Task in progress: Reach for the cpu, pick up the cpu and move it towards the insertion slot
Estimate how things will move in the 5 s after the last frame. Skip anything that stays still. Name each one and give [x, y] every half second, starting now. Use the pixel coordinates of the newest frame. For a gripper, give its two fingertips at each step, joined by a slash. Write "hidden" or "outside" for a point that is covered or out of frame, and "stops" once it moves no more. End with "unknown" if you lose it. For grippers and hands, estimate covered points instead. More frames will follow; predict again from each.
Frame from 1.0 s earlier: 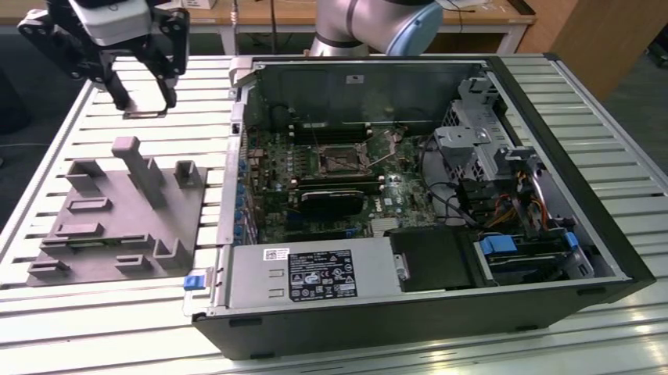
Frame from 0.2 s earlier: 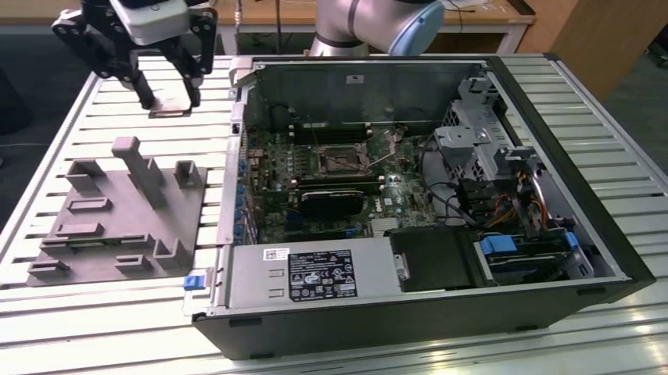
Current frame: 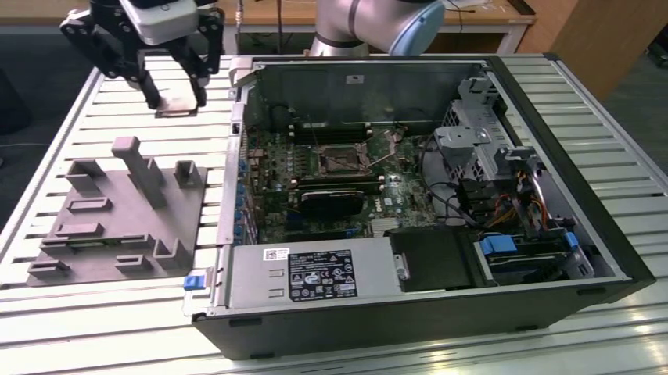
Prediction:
silver square CPU: [175, 102] [192, 101] [209, 101] [228, 100] [245, 99] [262, 99] [279, 98] [297, 98] [315, 98] [333, 98] [343, 97]
black robot gripper: [155, 105]/[201, 103] [171, 105]/[217, 102] [188, 105]/[234, 102] [206, 104]/[252, 101] [223, 104]/[269, 101] [240, 103]/[286, 101] [257, 103]/[303, 100] [275, 103]/[320, 100] [293, 103]/[339, 100] [312, 103]/[356, 100] [324, 102]/[366, 99]

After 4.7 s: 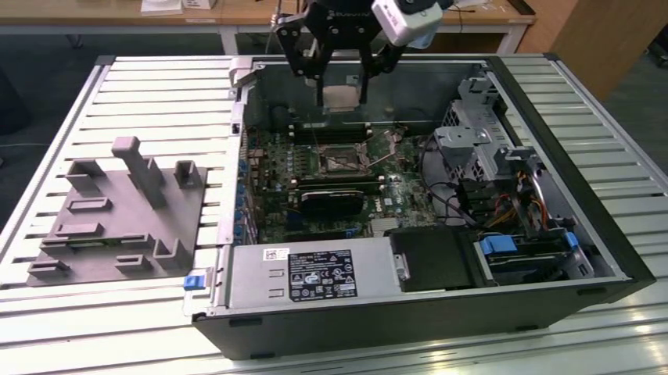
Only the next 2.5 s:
silver square CPU: [340, 98] [346, 96] [348, 90] [353, 85] [360, 83] [365, 82]
black robot gripper: [319, 103]/[363, 100] [326, 101]/[368, 98] [329, 95]/[369, 93] [334, 91]/[373, 89] [342, 87]/[380, 85] [348, 86]/[384, 84]

